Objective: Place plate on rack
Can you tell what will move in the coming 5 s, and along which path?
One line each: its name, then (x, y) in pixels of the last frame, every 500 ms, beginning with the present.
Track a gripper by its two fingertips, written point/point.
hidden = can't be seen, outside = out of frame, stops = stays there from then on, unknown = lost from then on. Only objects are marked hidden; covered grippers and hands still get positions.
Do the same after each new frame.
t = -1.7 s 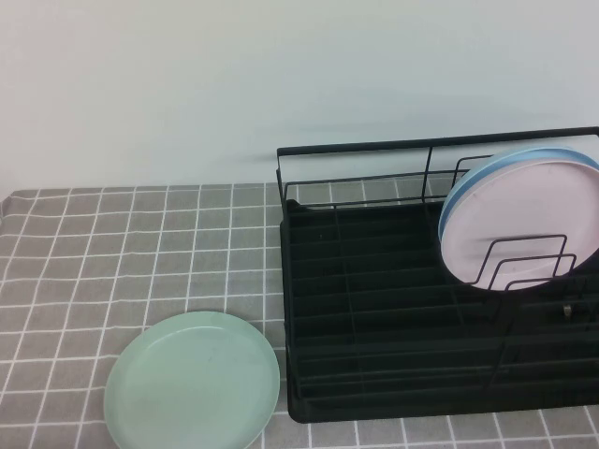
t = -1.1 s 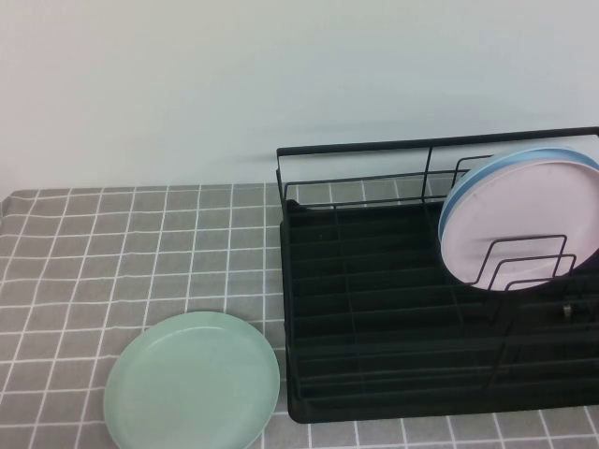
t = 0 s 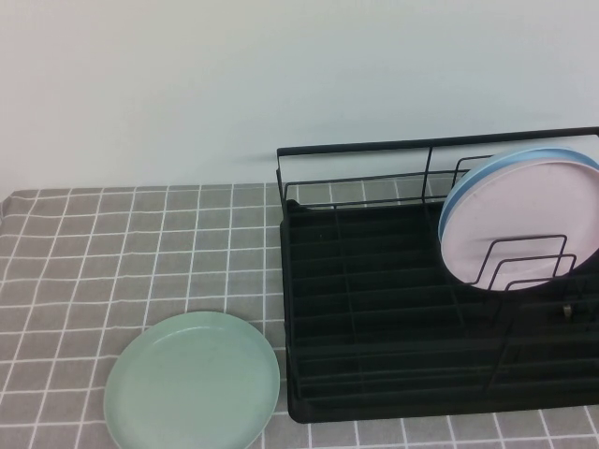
green plate: (192, 385) (192, 385) (192, 385) (192, 385) (192, 385) (192, 385) (192, 385) (192, 385) (193, 383) (183, 334) (215, 309)
robot's left gripper: outside outside (15, 330)/(15, 330) (78, 297)/(78, 297) (79, 295)/(80, 295) (77, 299)/(98, 295) (122, 316)/(136, 312) (142, 342)/(161, 337) (142, 347)/(142, 347) (125, 279)/(125, 279) (128, 235)/(128, 235)
robot's right gripper: outside outside outside (597, 290)/(597, 290) (539, 273)/(539, 272) (489, 310)/(489, 309) (483, 316)/(483, 316) (483, 318)/(483, 317) (484, 326)/(484, 326) (487, 334)/(487, 334) (404, 293)/(414, 290)

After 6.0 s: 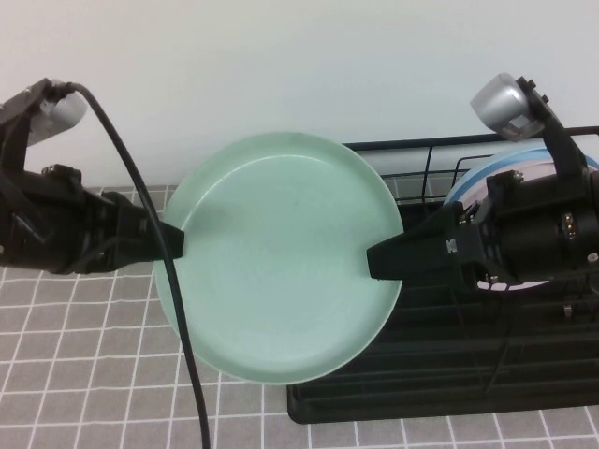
green plate: (279, 258) (308, 274) (428, 206) (507, 159) (536, 172) (526, 199) (527, 183) (528, 191) (527, 217) (530, 249) (530, 250)
robot's left gripper: (198, 208)/(199, 208) (200, 187)/(247, 172) (223, 171)/(244, 167) (144, 149)/(145, 149) (57, 261)/(57, 262) (51, 250)/(51, 250) (49, 241)/(50, 241) (49, 242)/(50, 242) (53, 249)/(54, 249) (60, 259)/(61, 259) (63, 266)/(63, 266)
robot's right gripper: (365, 263)/(383, 259) (375, 267)/(380, 264) (487, 200)/(492, 194) outside (595, 118)/(596, 113) (571, 149)/(572, 149) (590, 134)/(591, 124) (572, 159)/(573, 150) (570, 181)/(574, 165) (567, 177)/(582, 141) (550, 228)/(550, 228)

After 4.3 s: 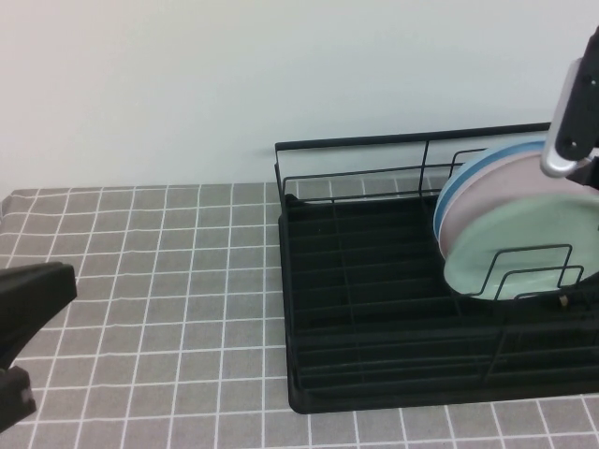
robot's left gripper: (57, 253)/(57, 253) (64, 267)/(64, 267) (60, 269)/(60, 269) (59, 268)/(59, 268) (69, 335)/(69, 336) outside outside outside (2, 431)/(2, 431) outside outside
robot's right gripper: (568, 177)/(580, 143) (581, 162)/(583, 158) (536, 234)/(536, 234) (527, 220)/(527, 220) (575, 135)/(575, 135) outside outside outside outside outside outside

